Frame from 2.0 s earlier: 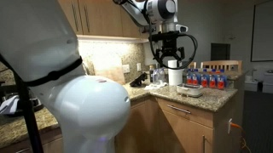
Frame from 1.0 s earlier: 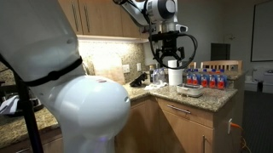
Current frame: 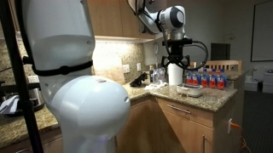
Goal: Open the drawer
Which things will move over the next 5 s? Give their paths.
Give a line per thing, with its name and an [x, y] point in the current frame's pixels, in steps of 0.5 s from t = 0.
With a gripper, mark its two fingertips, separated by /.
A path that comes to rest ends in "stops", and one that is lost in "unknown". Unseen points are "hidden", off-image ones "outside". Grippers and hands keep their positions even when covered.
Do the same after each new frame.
gripper: [183, 75]/[167, 75] [172, 88]/[158, 89] [171, 91]/[157, 92] [171, 91]/[157, 92] [174, 97]/[161, 100] [175, 104]/[163, 109] [166, 106]/[156, 113] [158, 109]/[149, 117] [162, 107]/[155, 115] [165, 113]/[158, 121] [164, 113]/[158, 121]

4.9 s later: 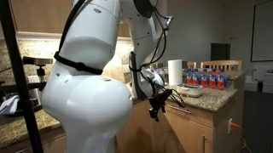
gripper: [164, 113]/[158, 121] [163, 110]/[159, 120] [163, 110]/[161, 120] [164, 106]/[163, 116] [162, 91]/[164, 102] [163, 91]/[163, 103] [164, 90]/[162, 101] [171, 91]/[170, 102] [182, 101]/[179, 113] [179, 107]/[177, 119] [179, 105]/[178, 116]

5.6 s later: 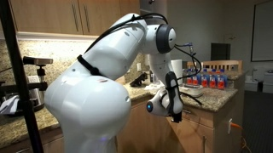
gripper: [181, 108]/[181, 119] [181, 109]/[181, 114] [181, 109]/[181, 111] stops

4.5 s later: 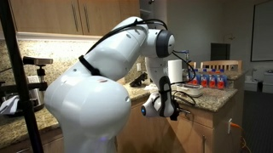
gripper: [181, 108]/[181, 110] [181, 108]/[181, 110] [181, 108]/[181, 110] [181, 108]/[181, 110] [181, 108]/[181, 110] [177, 108]/[177, 115] [169, 113]/[168, 124] [166, 110]/[165, 120] [168, 104]/[167, 115] [173, 101]/[172, 112] [179, 106]/[178, 117]

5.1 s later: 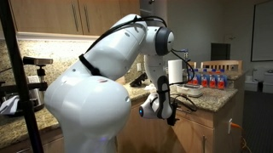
gripper: [180, 107]/[178, 118] [180, 108]/[178, 119] [180, 108]/[179, 117] [181, 108]/[180, 112] [181, 108]/[181, 110] [181, 108]/[180, 110] [180, 108]/[180, 110] [180, 109]/[179, 110] [179, 109]/[179, 110] [179, 109]/[179, 110] [177, 110]/[177, 111]

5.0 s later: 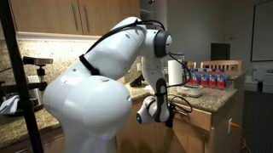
wooden drawer with metal handle: [182, 114] [179, 117] [177, 118] [176, 119] [174, 121] [172, 122] stops
gripper: [177, 110]/[177, 111] [170, 114]/[170, 115] [166, 116]/[166, 117] [161, 119]/[161, 120] [159, 120]/[158, 122] [151, 120]/[151, 125] [144, 120]/[143, 132] [135, 120]/[132, 133] [133, 115]/[129, 126] [131, 107]/[125, 117] [134, 98]/[126, 107]

